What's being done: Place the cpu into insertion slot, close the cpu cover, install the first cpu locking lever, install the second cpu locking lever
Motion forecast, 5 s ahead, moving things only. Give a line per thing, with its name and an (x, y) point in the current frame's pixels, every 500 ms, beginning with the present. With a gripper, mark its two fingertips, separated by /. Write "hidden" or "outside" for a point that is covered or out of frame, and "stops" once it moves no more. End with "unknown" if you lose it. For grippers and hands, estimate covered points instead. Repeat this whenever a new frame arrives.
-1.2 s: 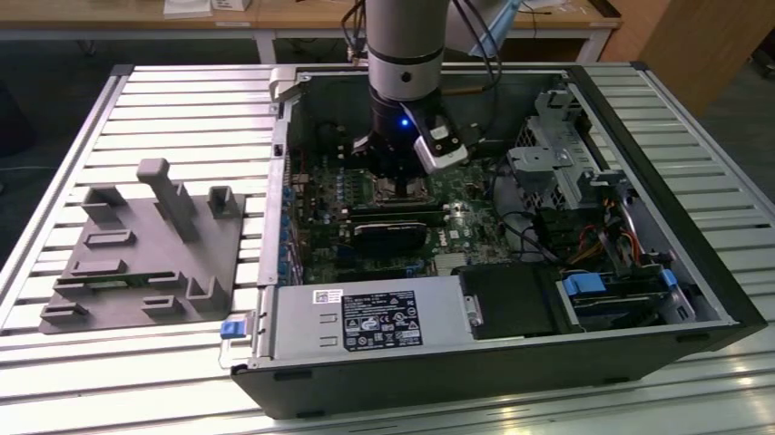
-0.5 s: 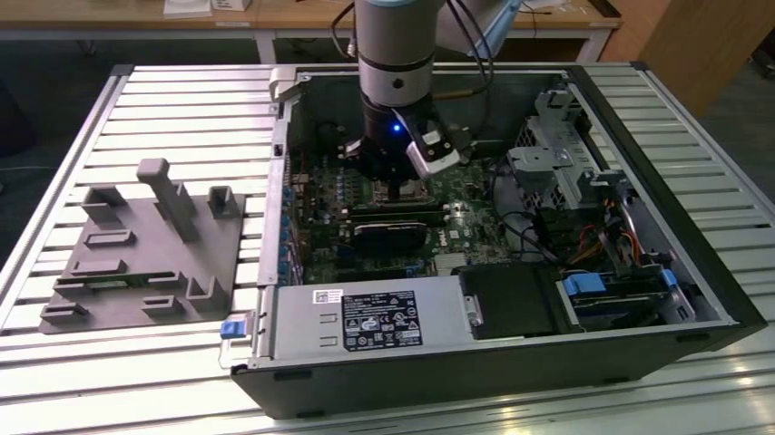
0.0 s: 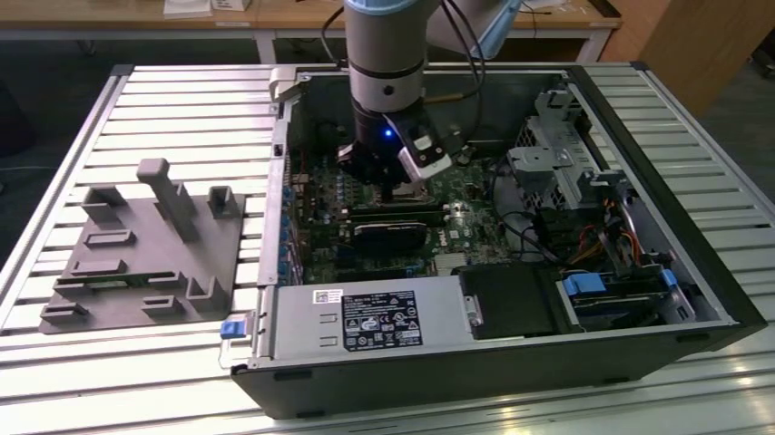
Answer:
gripper: (389, 203)/(388, 203) (384, 204)/(384, 204) (382, 204)/(382, 204) (380, 205)/(380, 205) (379, 206)/(379, 206) (379, 208)/(379, 208) (379, 210)/(379, 210) (377, 207)/(376, 207) stops

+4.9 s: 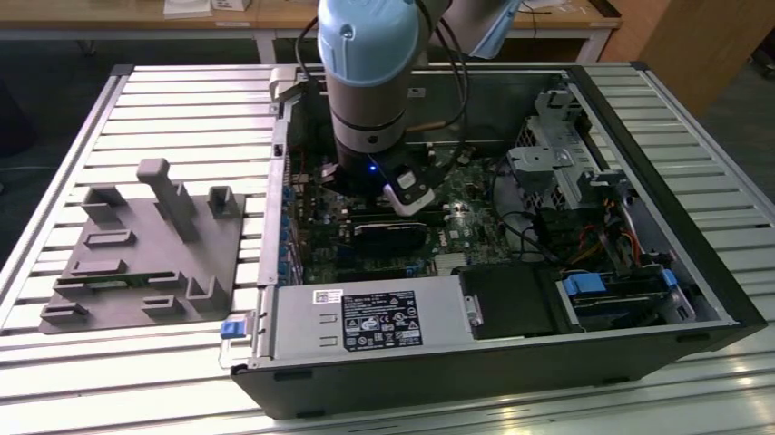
gripper: (372, 206)/(372, 206) (372, 205)/(371, 205) (372, 204)/(371, 204) (372, 200)/(371, 200) (373, 198)/(373, 198) (379, 204)/(378, 204) (388, 203)/(388, 203) (394, 198)/(394, 198) (399, 193)/(398, 193) (401, 187)/(400, 187) (401, 186)/(401, 186)

